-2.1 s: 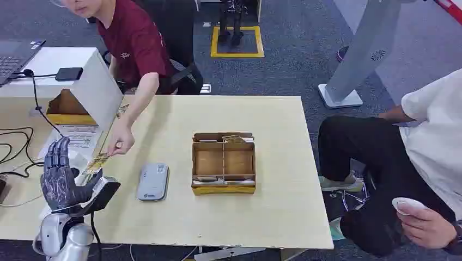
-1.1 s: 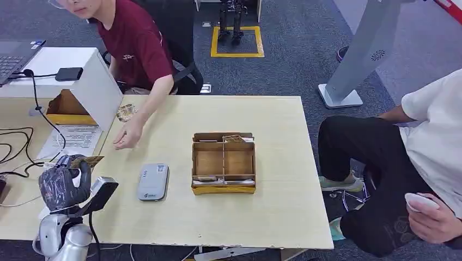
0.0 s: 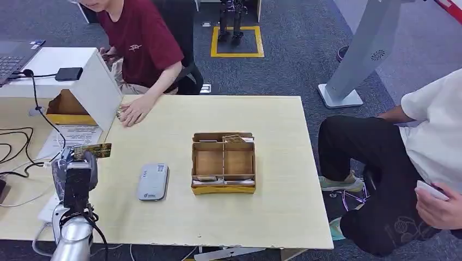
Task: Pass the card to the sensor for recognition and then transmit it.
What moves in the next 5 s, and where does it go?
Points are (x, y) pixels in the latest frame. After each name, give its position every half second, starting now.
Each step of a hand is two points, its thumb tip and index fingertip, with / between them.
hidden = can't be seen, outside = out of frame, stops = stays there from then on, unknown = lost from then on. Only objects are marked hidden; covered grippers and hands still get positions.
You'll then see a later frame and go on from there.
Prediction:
yellow picture card: (92, 151) (95, 151) (107, 154) (130, 167) (139, 169) (143, 166) (146, 164) (146, 165) (145, 168) stops
white handheld device: (432, 192) (428, 184) (427, 182) (414, 175) (397, 172) (389, 177) (380, 181) (375, 184) (372, 182) (370, 180) (367, 181)
robot hand: (88, 152)/(78, 148) (90, 152)/(80, 148) (102, 155)/(92, 150) (123, 167)/(116, 160) (134, 168)/(126, 162) (137, 166)/(130, 159) (140, 164)/(133, 157) (140, 165)/(133, 158) (140, 168)/(133, 162) (141, 172)/(133, 166) (143, 172)/(135, 166)
human hand (red shirt) on the left: (104, 51)/(105, 58) (99, 42)/(104, 53) (95, 48)/(101, 56) (99, 54)/(103, 61) (92, 44)/(99, 53) (92, 44)/(100, 51) (93, 44)/(101, 50) (100, 46)/(107, 56) (104, 47)/(107, 56) (109, 48)/(107, 56) (102, 46)/(112, 51)
human hand with wristwatch: (434, 182)/(416, 190) (431, 178)/(411, 182) (427, 174)/(409, 180) (414, 167)/(397, 173) (396, 164)/(382, 170) (387, 169)/(373, 176) (379, 174)/(365, 181) (374, 177)/(362, 185) (371, 176)/(360, 185) (368, 174)/(358, 184) (365, 176)/(354, 184)

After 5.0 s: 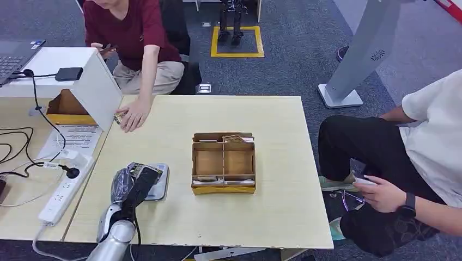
yellow picture card: (147, 172) (147, 173) (148, 174) (148, 174) (149, 171) (149, 169) (126, 138) (101, 123) (97, 121) (119, 115) (134, 111)
white handheld device: (367, 181) (366, 183) (366, 184) (371, 181) (383, 175) (394, 169) (385, 172) (382, 170) (384, 169) (405, 170) (438, 160)
black smartphone: (106, 50) (104, 51) (106, 54) (105, 53) (106, 53) (108, 52) (111, 56) (118, 71) (117, 72) (113, 66) (108, 58)
robot hand: (143, 172)/(135, 166) (144, 173)/(137, 167) (146, 174)/(139, 169) (147, 174)/(140, 168) (146, 171)/(138, 166) (144, 169)/(136, 164) (123, 139)/(113, 135) (99, 126)/(89, 122) (95, 124)/(85, 119) (106, 123)/(78, 115) (115, 122)/(70, 111)
human hand (red shirt) on the left: (102, 46)/(112, 51) (99, 47)/(107, 54) (99, 49)/(106, 57) (100, 49)/(106, 57) (103, 49)/(107, 57) (106, 50)/(108, 58) (106, 51)/(108, 59) (115, 66)/(119, 73) (113, 66)/(118, 74) (109, 61)/(113, 69) (103, 53)/(108, 61)
human hand (red shirt) on the right: (116, 112)/(121, 127) (117, 112)/(122, 126) (118, 112)/(124, 125) (119, 112)/(125, 125) (120, 111)/(125, 125) (121, 111)/(126, 125) (128, 111)/(134, 122) (109, 106)/(120, 120) (108, 112)/(111, 118) (129, 109)/(130, 114) (141, 107)/(140, 112)
human hand with wristwatch: (365, 176)/(354, 184) (364, 178)/(352, 186) (363, 180)/(352, 188) (369, 176)/(357, 185) (382, 168)/(367, 177) (395, 160)/(378, 169) (384, 162)/(370, 174) (381, 161)/(367, 172) (384, 160)/(369, 172) (405, 160)/(390, 172) (434, 149)/(424, 162)

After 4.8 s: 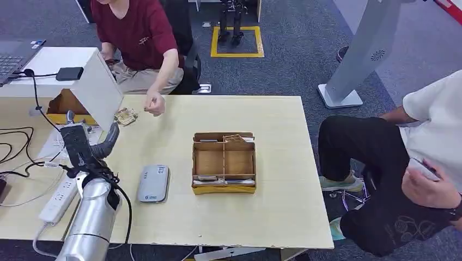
yellow picture card: (141, 110) (125, 114) (124, 114) (123, 112) stops
white handheld device: (424, 170) (459, 144) (454, 141) (439, 143) (428, 145) (429, 143) (429, 141) (423, 142) (413, 140) (408, 137) (405, 134)
black smartphone: (110, 63) (105, 51) (109, 54) (110, 54) (113, 59) (119, 72) (122, 77) (118, 74) hidden hidden hidden
robot hand: (115, 123)/(71, 112) (114, 121)/(69, 111) (145, 145)/(109, 106) (157, 155)/(127, 110) (164, 163)/(143, 117) (171, 173)/(163, 129) (181, 183)/(178, 140) (190, 191)/(191, 149) (191, 194)/(192, 151) (196, 195)/(198, 153) (202, 196)/(204, 154)
human hand (red shirt) on the left: (107, 58)/(110, 66) (98, 45)/(104, 54) (103, 49)/(108, 58) (106, 47)/(109, 57) (110, 50)/(110, 61) (116, 64)/(114, 73) (117, 69)/(116, 77) (113, 70)/(115, 76) outside outside outside
human hand (red shirt) on the right: (147, 106)/(146, 110) (133, 107)/(132, 114) (126, 107)/(129, 117) (121, 105)/(123, 115) (118, 103)/(120, 113) (118, 66)/(116, 73) (96, 2)/(88, 4) (86, 1)/(76, 1) (88, 1)/(78, 0) (88, 1)/(79, 0) (92, 1)/(84, 1)
human hand with wristwatch: (424, 160)/(409, 171) (450, 133)/(447, 148) (443, 133)/(441, 148) (428, 136)/(428, 150) (417, 137)/(419, 151) (417, 136)/(420, 149) (418, 134)/(420, 147) (412, 135)/(414, 147) (402, 134)/(404, 145) (397, 132)/(399, 143) (393, 130)/(395, 141)

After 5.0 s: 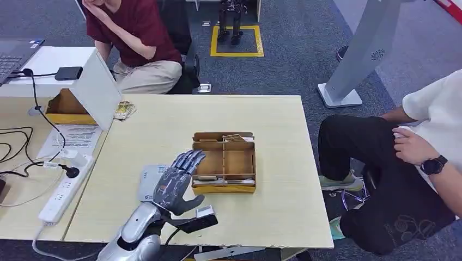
white handheld device: (405, 134) (398, 134) (393, 137) (389, 139) (391, 137) (392, 135) (391, 136) (391, 137) (391, 137) (392, 136) (394, 134)
black smartphone: hidden (113, 71) (117, 77) (118, 78) (117, 77) (117, 76) (117, 76) (118, 77) (117, 76) (113, 68) (113, 62)
robot hand: (202, 196)/(204, 154) (209, 195)/(209, 151) (211, 192)/(209, 149) (208, 191)/(208, 149) (206, 191)/(205, 150) (208, 191)/(205, 150) (210, 191)/(207, 149) (210, 188)/(208, 153) (206, 178)/(208, 172) (207, 178)/(210, 169) (209, 182)/(211, 159)
human hand (red shirt) on the left: outside outside (116, 69)/(117, 78) (115, 69)/(116, 78) (113, 69)/(116, 77) (114, 68)/(115, 76) (119, 67)/(116, 76) (119, 70)/(116, 77) (112, 70)/(116, 76) (108, 62)/(112, 70) (105, 54)/(111, 65)
human hand (red shirt) on the right: (92, 1)/(84, 1) (109, 44)/(106, 48) (119, 70)/(119, 81) (122, 75)/(121, 87) (122, 74)/(120, 85) (123, 73)/(120, 85) (123, 74)/(121, 85) (123, 74)/(120, 86) (125, 74)/(123, 86) (140, 81)/(140, 93) (152, 100)/(154, 110)
human hand with wristwatch: (393, 130)/(395, 141) (387, 130)/(389, 141) (382, 133)/(384, 143) (378, 135)/(380, 145) (380, 133)/(382, 144) (380, 132)/(383, 142) (380, 133)/(382, 142) (380, 135)/(382, 144) (380, 135)/(382, 144) (381, 133)/(383, 143) (383, 130)/(385, 142)

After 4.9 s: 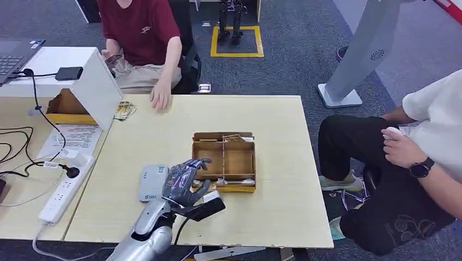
white handheld device: (393, 135) (397, 132) (400, 129) (407, 128) (422, 132) (433, 139) (438, 142) (436, 141) (426, 141) (411, 142) (403, 142)
black smartphone: (113, 61) (114, 67) (115, 72) (114, 75) (119, 81) (120, 83) stops
robot hand: (209, 181)/(212, 161) (209, 184)/(207, 151) (210, 185)/(203, 143) (207, 182)/(198, 139) (201, 173)/(190, 130) (188, 170)/(173, 128) (180, 172)/(162, 130) (178, 178)/(161, 135) (185, 189)/(173, 146) (195, 200)/(192, 158) (198, 202)/(199, 163)
human hand (red shirt) on the left: (105, 53)/(110, 63) (108, 61)/(113, 69) (111, 68)/(115, 75) (112, 71)/(115, 76) outside outside outside outside outside outside outside
human hand (red shirt) on the right: (152, 97)/(153, 107) (151, 114)/(157, 124) (154, 128)/(164, 136) (173, 128)/(180, 133) (189, 139)/(203, 141) (191, 143)/(202, 141) stops
human hand with wristwatch: (382, 130)/(384, 142) (385, 128)/(387, 140) (389, 125)/(391, 137) (395, 123)/(396, 136) (411, 127)/(410, 141) (421, 134)/(422, 148) (427, 136)/(428, 150) (426, 135)/(427, 147) (416, 136)/(418, 147) (401, 138)/(404, 149) (392, 138)/(395, 149)

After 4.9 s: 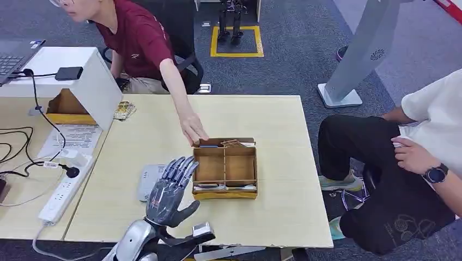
white handheld device: (403, 143) (405, 138) (406, 135) (406, 133) (403, 134) (399, 135) (397, 135) (395, 135) stops
robot hand: (198, 202)/(198, 162) (200, 203)/(201, 164) (204, 203)/(204, 164) (208, 201)/(206, 162) (213, 199)/(212, 158) (215, 198)/(214, 157) (215, 199)/(215, 158) (216, 200)/(215, 159) (215, 201)/(216, 162) (213, 195)/(214, 169) (211, 189)/(212, 175)
human hand (red shirt) on the right: (192, 145)/(201, 142) (192, 145)/(201, 142) (192, 145)/(201, 142) (192, 145)/(201, 142) (192, 145)/(201, 142) (191, 144)/(201, 142) (186, 140)/(196, 141) (178, 135)/(188, 139) (172, 130)/(183, 138) stops
human hand with wristwatch: (392, 139)/(395, 150) (394, 133)/(396, 144) (395, 130)/(397, 141) (396, 128)/(397, 138) (392, 129)/(393, 139) (389, 130)/(390, 140) (386, 131)/(389, 141) (384, 131)/(386, 141) (383, 132)/(385, 142) stops

